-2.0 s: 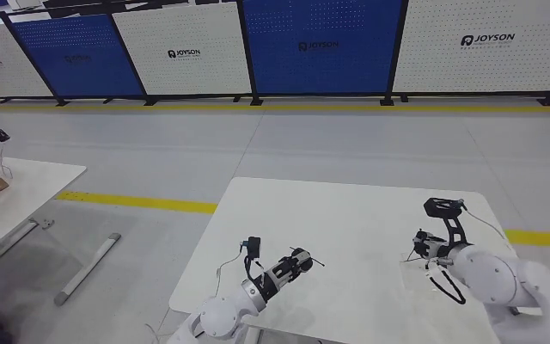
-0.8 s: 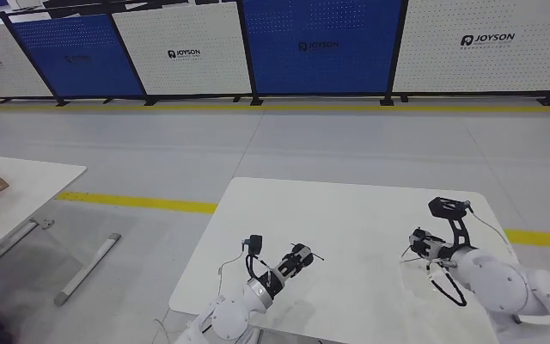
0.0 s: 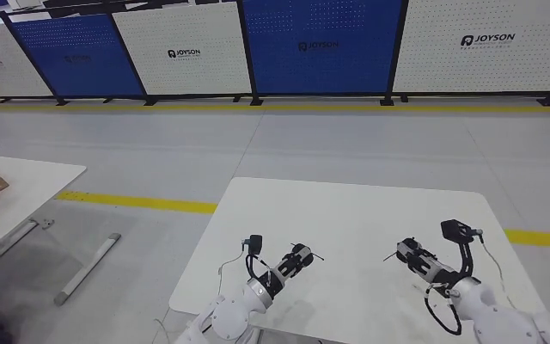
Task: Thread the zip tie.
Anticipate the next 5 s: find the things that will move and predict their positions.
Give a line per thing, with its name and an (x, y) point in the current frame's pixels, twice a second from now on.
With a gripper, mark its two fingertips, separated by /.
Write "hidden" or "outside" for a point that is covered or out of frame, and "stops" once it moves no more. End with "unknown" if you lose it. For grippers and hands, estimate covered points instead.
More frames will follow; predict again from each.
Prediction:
black zip tie: (308, 251) (308, 251) (308, 251) (312, 254) (317, 257) stops
black zip tie: (400, 249) (392, 255) (385, 256) (378, 255) (371, 254) (365, 260) (362, 271) (359, 270) stops
robot's left gripper: (310, 245)/(310, 245) (310, 245)/(310, 245) (310, 245)/(310, 245) (310, 245)/(310, 245) (319, 252)/(320, 252) stops
robot's right gripper: (397, 244)/(398, 244) (391, 249)/(391, 249) (383, 249)/(383, 250) (365, 246)/(365, 246) (365, 246)/(365, 246) (368, 252)/(369, 252) (361, 265)/(361, 265) (358, 267)/(358, 267) (360, 262)/(361, 262) stops

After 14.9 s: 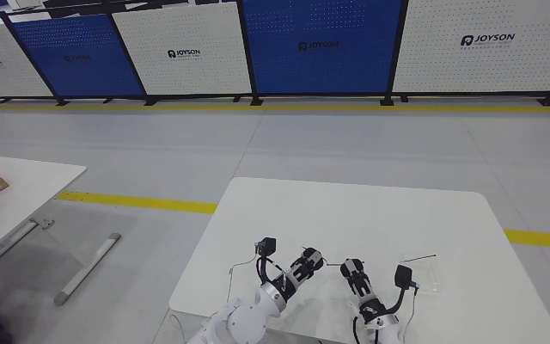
robot's left gripper: (321, 249)/(322, 249) (324, 251)/(324, 251) (330, 252)/(330, 252) (325, 246)/(325, 246) (330, 250)/(330, 250) (324, 246)/(324, 246) (319, 249)/(326, 244) (326, 253)/(331, 251) (331, 255)/(331, 255) stops

